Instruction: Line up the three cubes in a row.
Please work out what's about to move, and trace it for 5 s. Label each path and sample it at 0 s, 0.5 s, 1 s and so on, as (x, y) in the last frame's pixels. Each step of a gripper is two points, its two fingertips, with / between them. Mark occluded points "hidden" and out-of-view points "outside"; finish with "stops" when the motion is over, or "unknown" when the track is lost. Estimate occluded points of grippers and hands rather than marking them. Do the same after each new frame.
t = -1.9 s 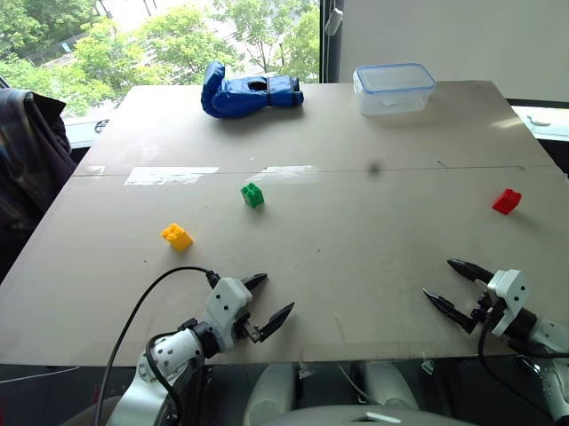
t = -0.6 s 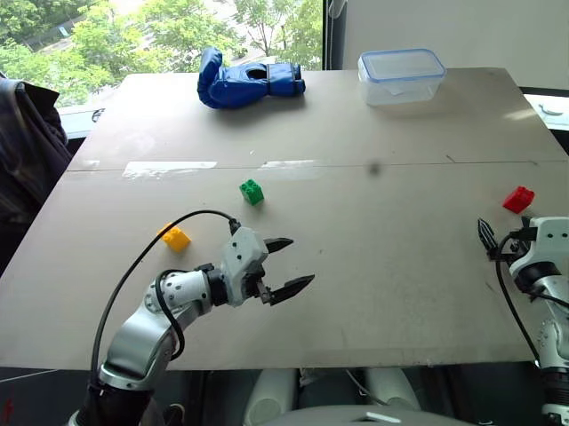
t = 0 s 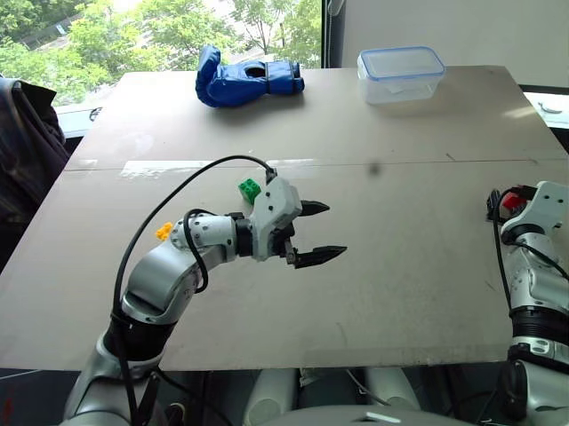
red cube block: (517, 199) (517, 196) (464, 213) (436, 231) (428, 238) (420, 239) stops
left gripper: (330, 208)/(348, 248) (335, 202)/(352, 242) (321, 221)/(336, 261) (321, 231)/(335, 273) (324, 231)/(337, 274) (324, 230)/(337, 272) (324, 230)/(338, 272) (322, 231)/(336, 274) (261, 210)/(297, 224) (242, 197)/(283, 200) (237, 189)/(277, 188)
right gripper: (494, 189)/(533, 192) (507, 194)/(527, 193) (453, 213)/(475, 207) (424, 232)/(447, 226) (416, 239)/(440, 236) (407, 237)/(443, 235) (407, 241)/(449, 235) (402, 240)/(442, 232) (397, 220)/(436, 199) (378, 237)/(412, 208) (360, 257)/(389, 224)

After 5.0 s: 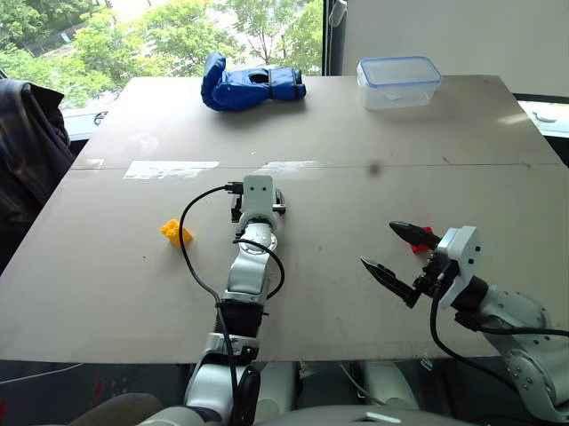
green cube block: hidden hidden (317, 224) (340, 235) (358, 249) (363, 245) (366, 244) (364, 244) stops
left gripper: (237, 189)/(277, 188) (241, 191)/(265, 190) (289, 208)/(306, 219) (339, 227)/(349, 248) (359, 240)/(363, 264) (365, 235)/(366, 258) (368, 235)/(370, 259) (369, 228)/(367, 263) (363, 224)/(363, 260) (354, 227)/(353, 263) (346, 229)/(343, 266)
right gripper: (360, 257)/(389, 224) (357, 255)/(386, 222) (361, 256)/(389, 223) (392, 267)/(421, 235) (413, 275)/(442, 245) (411, 275)/(441, 245) (410, 277)/(441, 247) (408, 272)/(439, 242) stops

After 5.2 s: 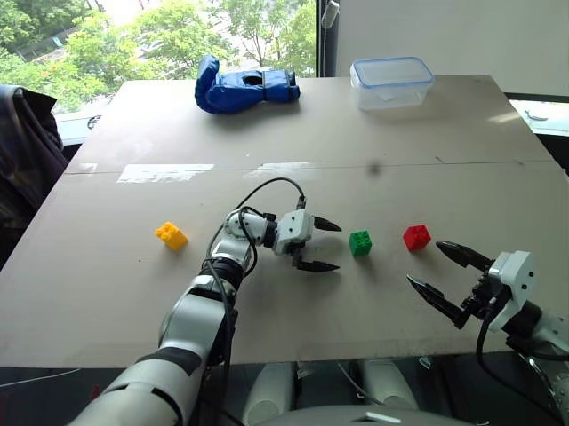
yellow cube block: (172, 236) (178, 232) (180, 231) (183, 229) (183, 230) hidden (258, 211) (309, 241) (320, 246) stops
left gripper: (342, 230)/(340, 267) (263, 201)/(293, 219) (166, 222)/(212, 216) (149, 238)/(194, 227) (162, 231)/(197, 222) (172, 233)/(191, 225) (250, 209)/(269, 215) (308, 230)/(316, 252) (319, 235)/(324, 258) (317, 237)/(324, 259) (320, 237)/(324, 273)
right gripper: (406, 275)/(436, 243) (389, 260)/(413, 223) (373, 253)/(393, 214) (367, 252)/(386, 212) (367, 252)/(387, 213) (367, 252)/(387, 212) (370, 256)/(389, 217) (384, 269)/(405, 231) (399, 275)/(423, 238) (397, 271)/(422, 232) (396, 270)/(421, 231)

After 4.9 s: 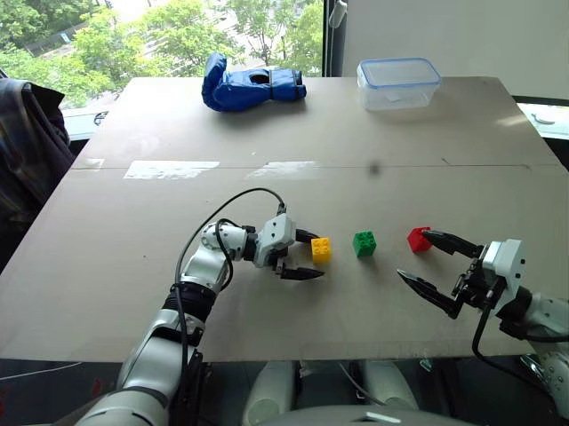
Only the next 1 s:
left gripper: (321, 238)/(325, 273) (317, 236)/(320, 272) (268, 256)/(277, 294)
right gripper: (397, 270)/(421, 232) (395, 269)/(420, 231) (411, 289)/(433, 256)

